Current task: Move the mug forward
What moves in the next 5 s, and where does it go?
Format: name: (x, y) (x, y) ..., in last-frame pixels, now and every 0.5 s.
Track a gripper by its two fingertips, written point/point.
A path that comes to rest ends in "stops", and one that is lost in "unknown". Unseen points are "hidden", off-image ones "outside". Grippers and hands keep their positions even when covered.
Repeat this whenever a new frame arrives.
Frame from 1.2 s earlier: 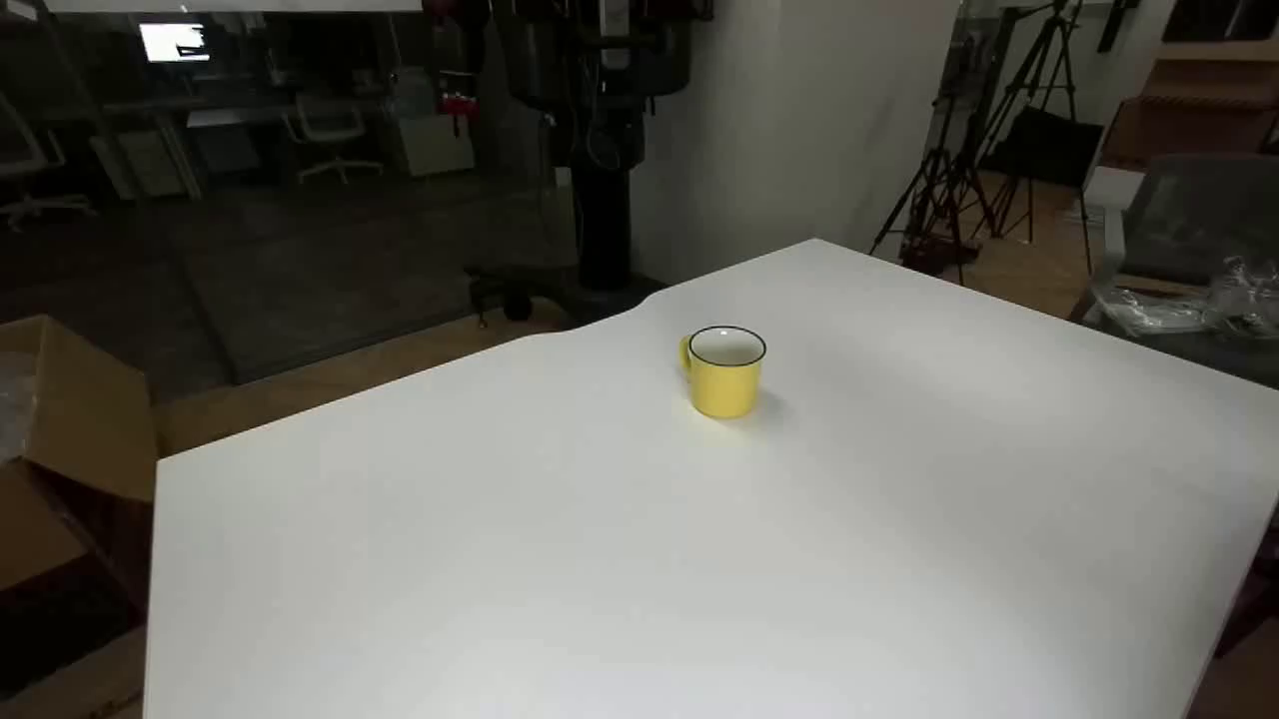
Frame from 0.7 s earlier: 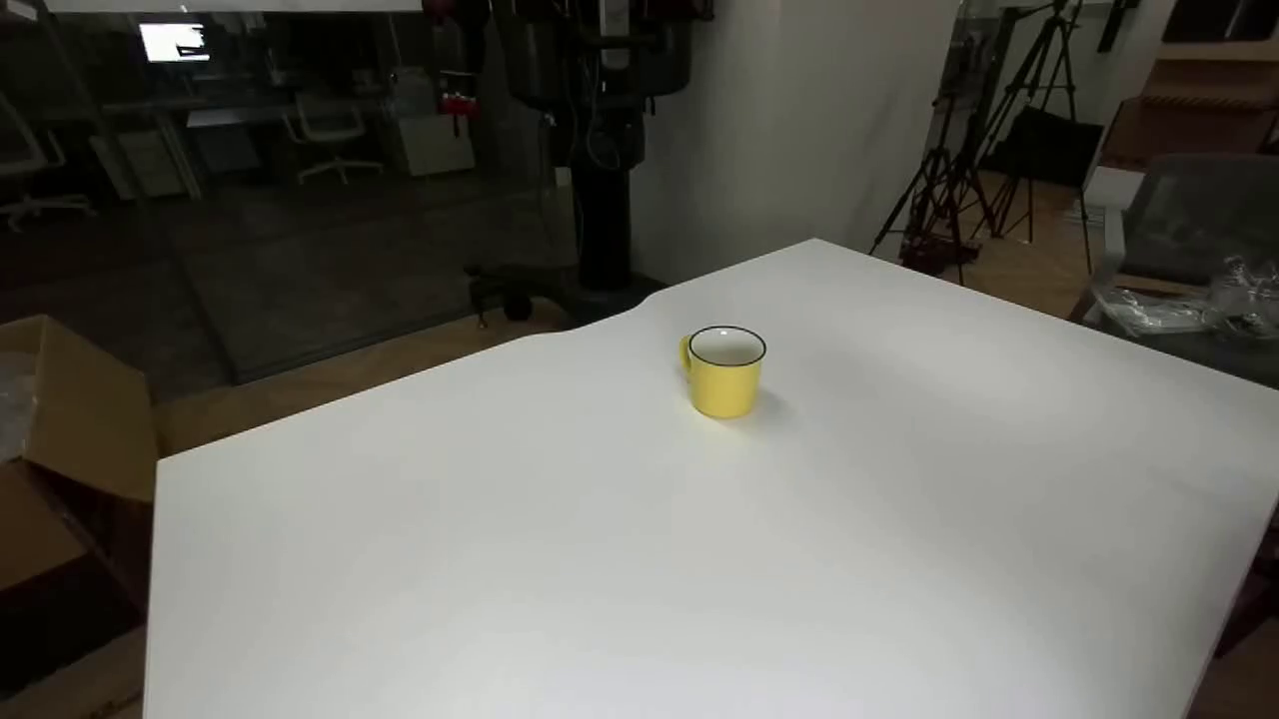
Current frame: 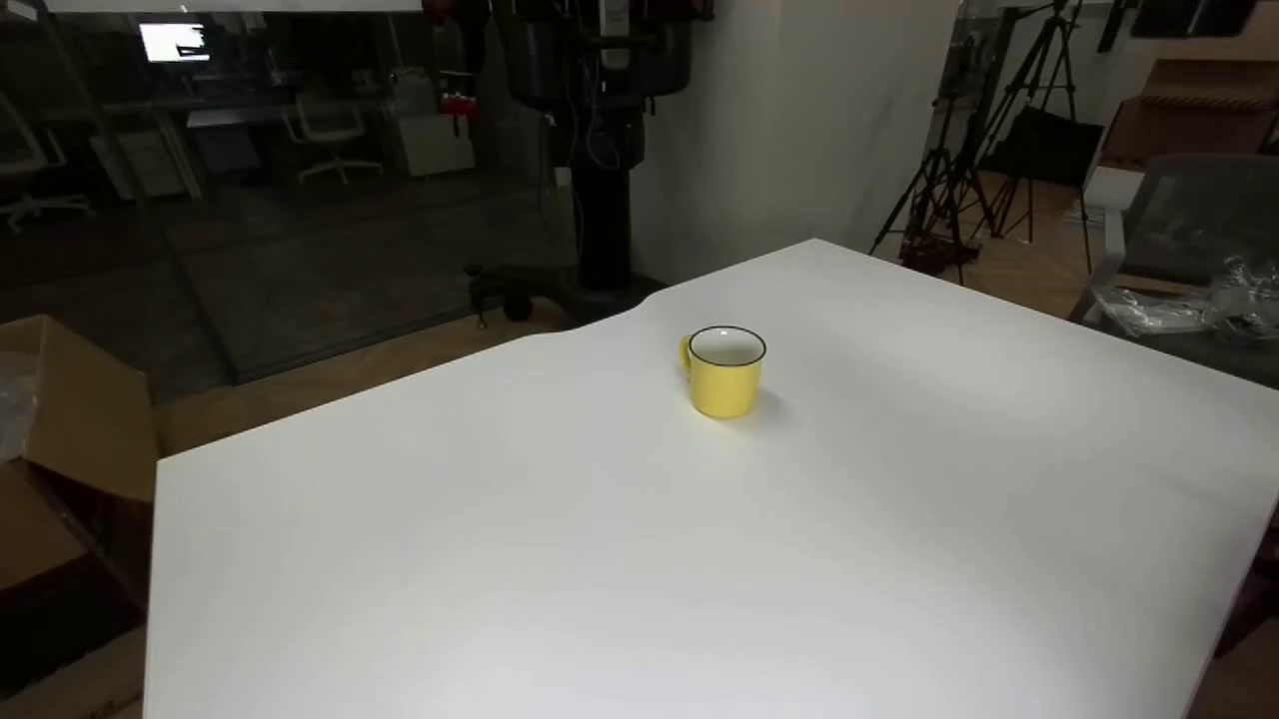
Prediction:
gripper: (1207, 28)/(1158, 29) (1036, 75)/(964, 88) (967, 168)/(903, 189) (925, 166)/(856, 179) (855, 226)/(789, 242) (811, 267)/(747, 291) (779, 291)/(720, 318) (751, 310)/(693, 337) (714, 331)/(653, 349) (709, 361)/(649, 373) (705, 375)/(676, 380)

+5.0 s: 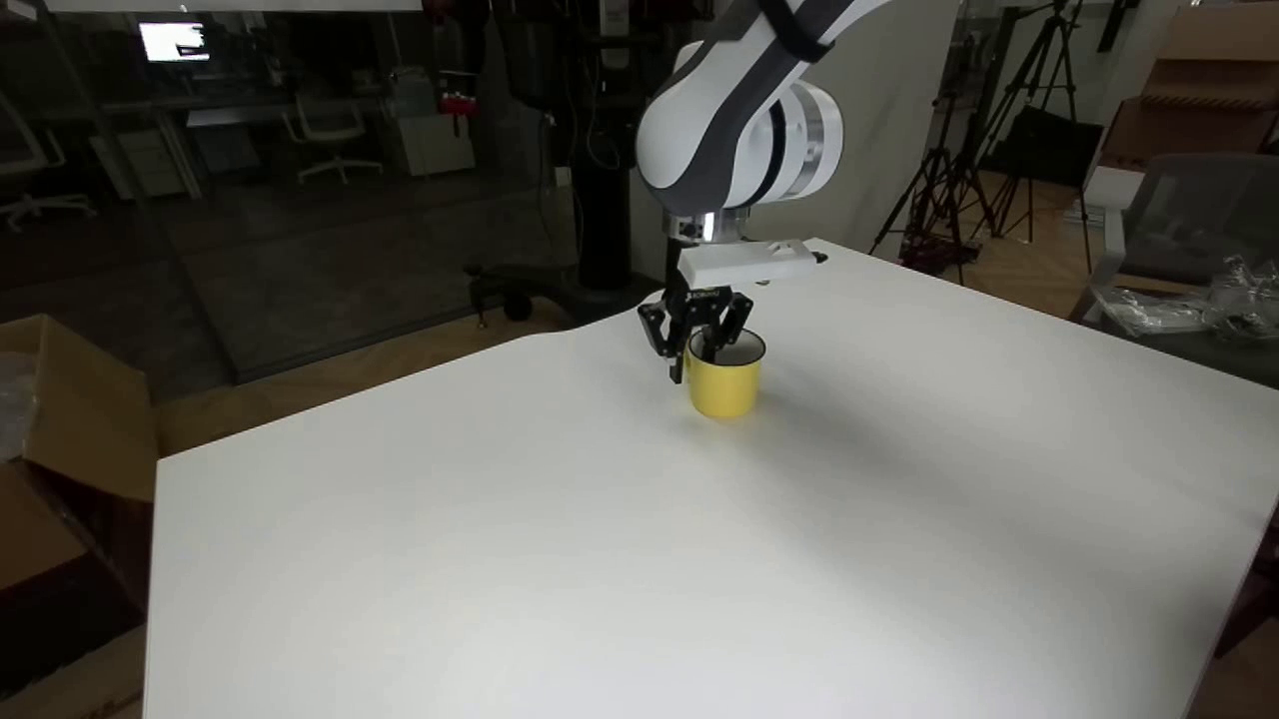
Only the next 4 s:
yellow mug: (723, 372) (735, 383) (735, 383) (768, 422) (797, 443) (825, 458) (841, 467) stops
gripper: (705, 375)/(676, 380) (709, 386)/(701, 388) (707, 385)/(700, 387) (728, 415)/(719, 415) (784, 458)/(774, 458) (800, 452)/(790, 449) (811, 456)/(763, 434) (852, 434)/(760, 394) (859, 424)/(760, 383)

